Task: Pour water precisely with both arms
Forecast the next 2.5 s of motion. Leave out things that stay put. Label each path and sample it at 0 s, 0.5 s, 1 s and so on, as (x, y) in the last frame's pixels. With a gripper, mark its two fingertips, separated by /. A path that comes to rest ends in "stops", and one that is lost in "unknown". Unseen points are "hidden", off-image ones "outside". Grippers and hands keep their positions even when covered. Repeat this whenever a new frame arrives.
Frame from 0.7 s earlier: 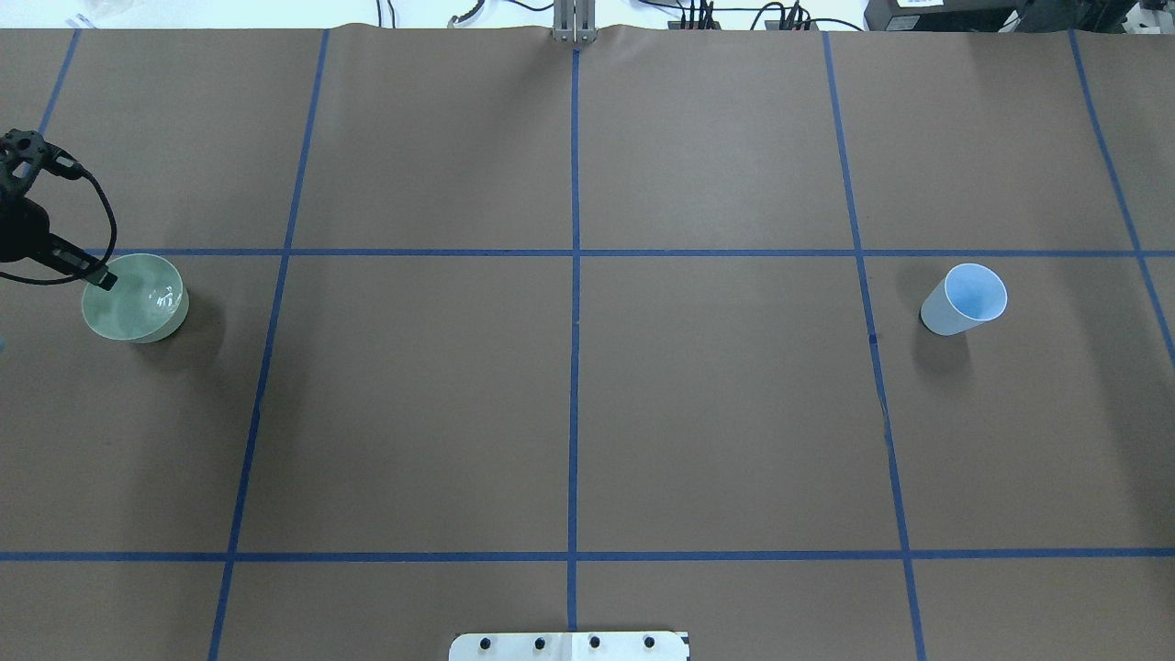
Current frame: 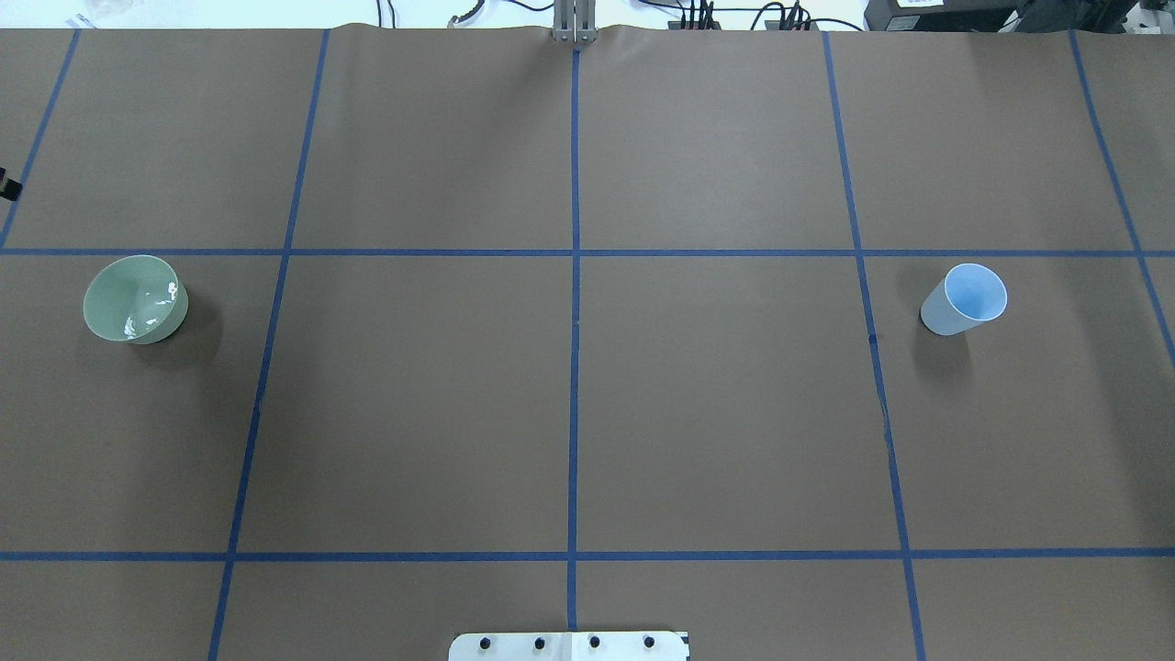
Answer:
robot's left gripper: outside/(8, 192) outside outside outside outside outside

